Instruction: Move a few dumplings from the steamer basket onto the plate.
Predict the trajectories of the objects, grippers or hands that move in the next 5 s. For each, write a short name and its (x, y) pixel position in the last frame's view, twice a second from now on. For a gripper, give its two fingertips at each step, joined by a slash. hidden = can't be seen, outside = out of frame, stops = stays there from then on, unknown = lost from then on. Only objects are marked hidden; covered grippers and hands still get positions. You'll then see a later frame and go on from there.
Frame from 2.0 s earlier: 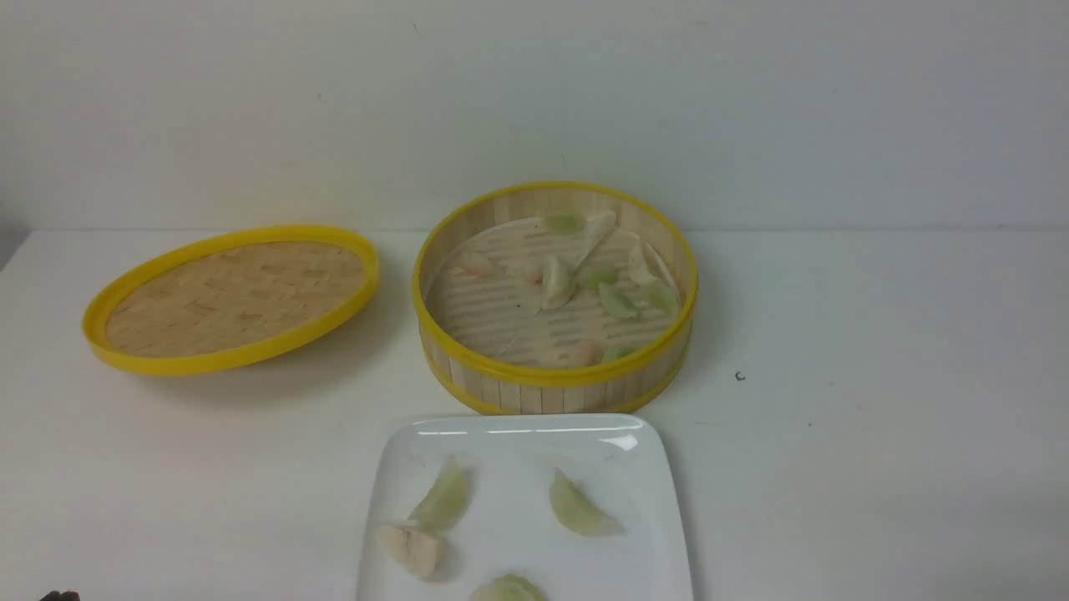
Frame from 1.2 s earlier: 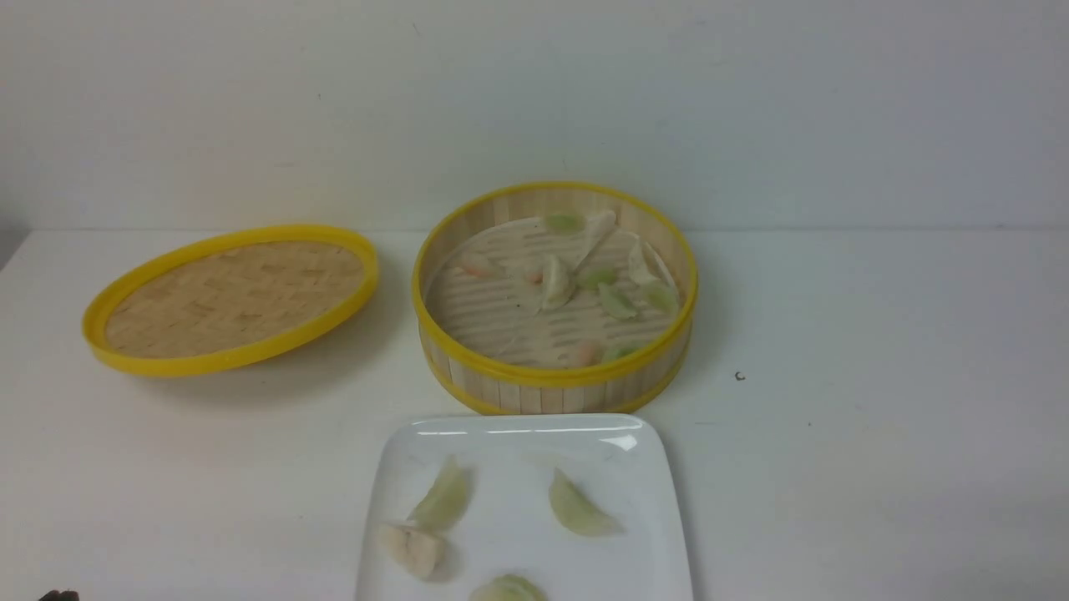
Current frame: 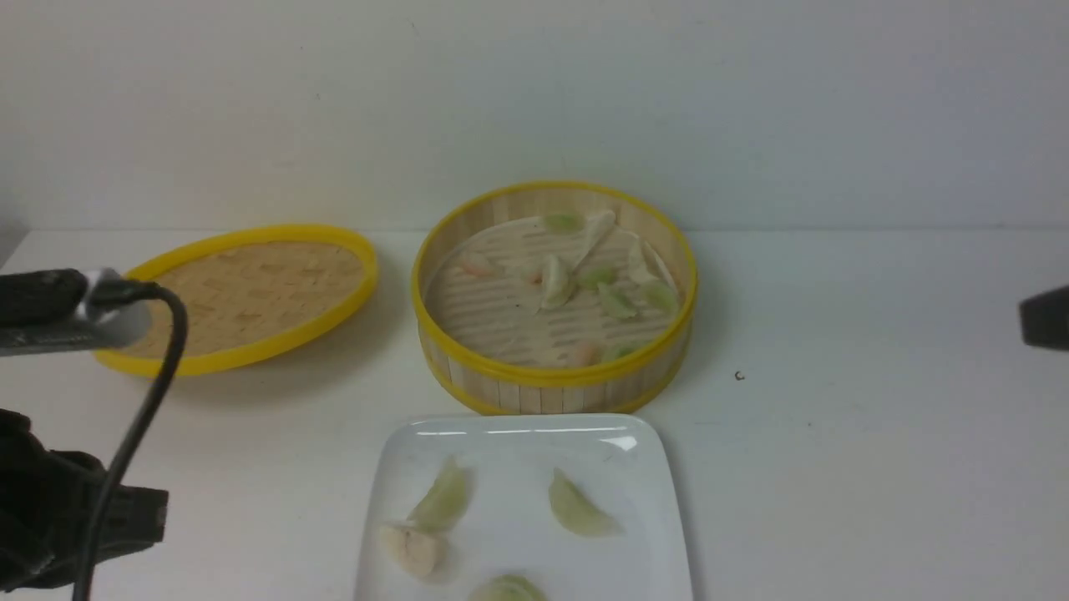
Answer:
green dumpling: (660, 299) (660, 299) (659, 298) (645, 283) (611, 248) (571, 269) (546, 479) (536, 563) stops
green dumpling: (618, 302) (618, 302) (619, 303) (620, 308) (615, 317) (613, 321) hidden (613, 321) (604, 317) (601, 316) (589, 329)
robot's left gripper: (139, 520)/(139, 520) (175, 533)/(175, 533) (173, 546)/(173, 546) stops
robot's right gripper: (1044, 324)/(1044, 324) (782, 258)/(786, 257) (624, 275)/(666, 249) (634, 304)/(673, 275) (645, 293)/(647, 291) (592, 295)/(595, 294) (513, 522)/(536, 503) (566, 276)/(620, 250) (602, 314)/(618, 304) (557, 226)/(557, 226) (583, 305)/(619, 284)

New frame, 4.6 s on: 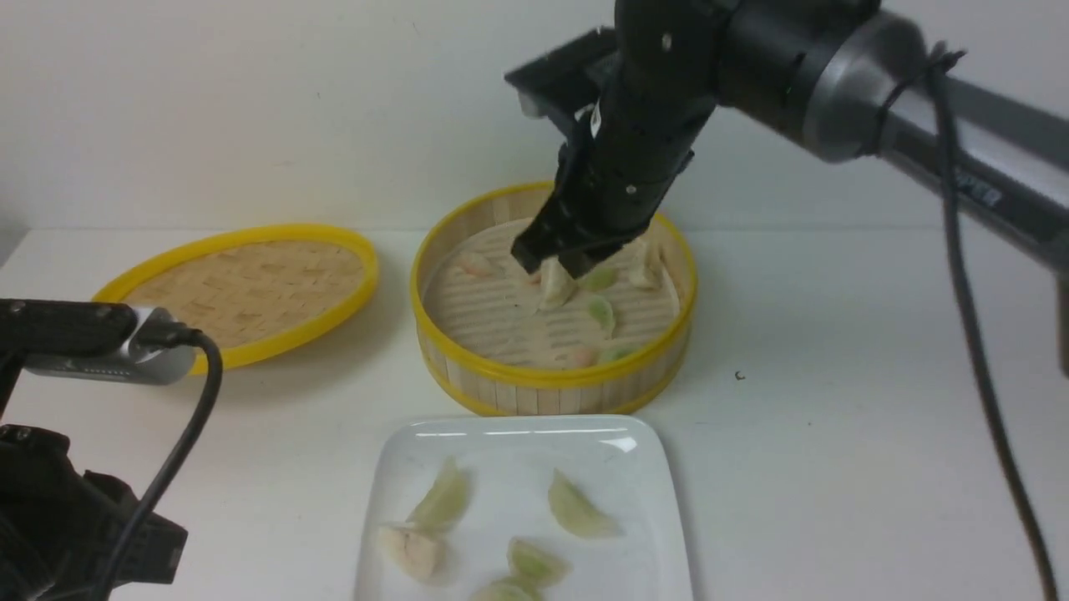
green dumpling: (601, 316) (586, 333) (571, 350) (552, 398) (532, 465) (519, 507) stops
green dumpling: (620, 354) (620, 354) (620, 354) (620, 354) (620, 354) (621, 355) (624, 357) (625, 357) (630, 354) (636, 333) (616, 326)
robot's right gripper: (571, 258)/(574, 257) (592, 311)/(627, 292) (598, 249)/(615, 242) (505, 523)/(530, 503) (539, 277)/(593, 248) (605, 355)/(650, 336) (619, 341)/(628, 337) (617, 301)/(628, 295) (606, 365)/(652, 340) (613, 326)/(655, 306) (573, 349)/(621, 326)

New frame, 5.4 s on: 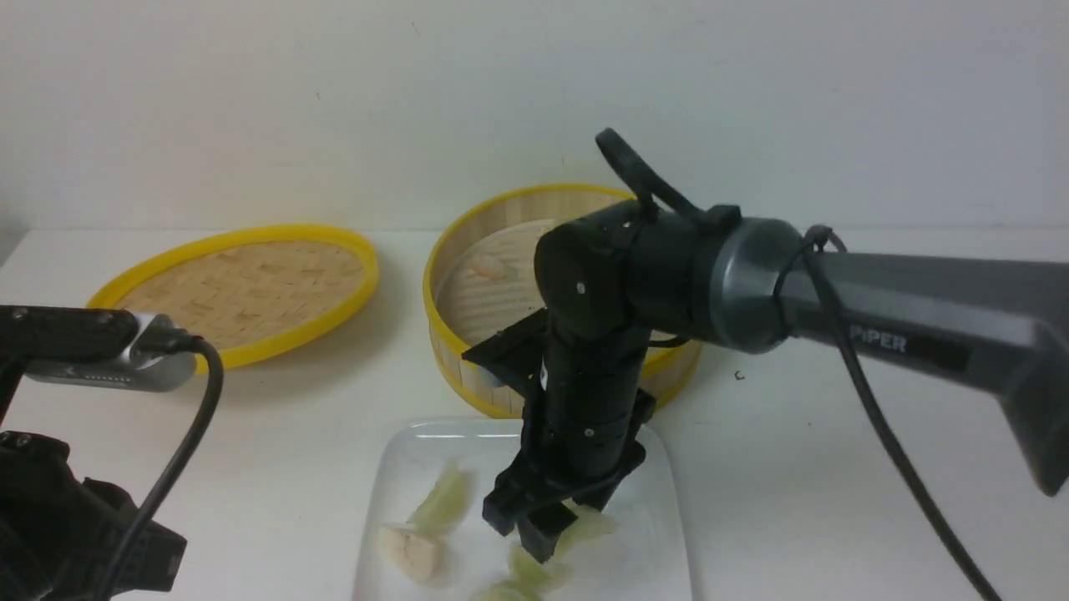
robot's left gripper: (170, 557)/(170, 557) (170, 558)/(170, 558) (172, 540)/(172, 540) (190, 488)/(190, 488) outside outside outside (51, 584)/(51, 584) outside stops
robot's right gripper: (539, 545)/(582, 509) (537, 407)/(600, 366) (953, 319)/(953, 318) outside outside outside outside outside outside outside outside

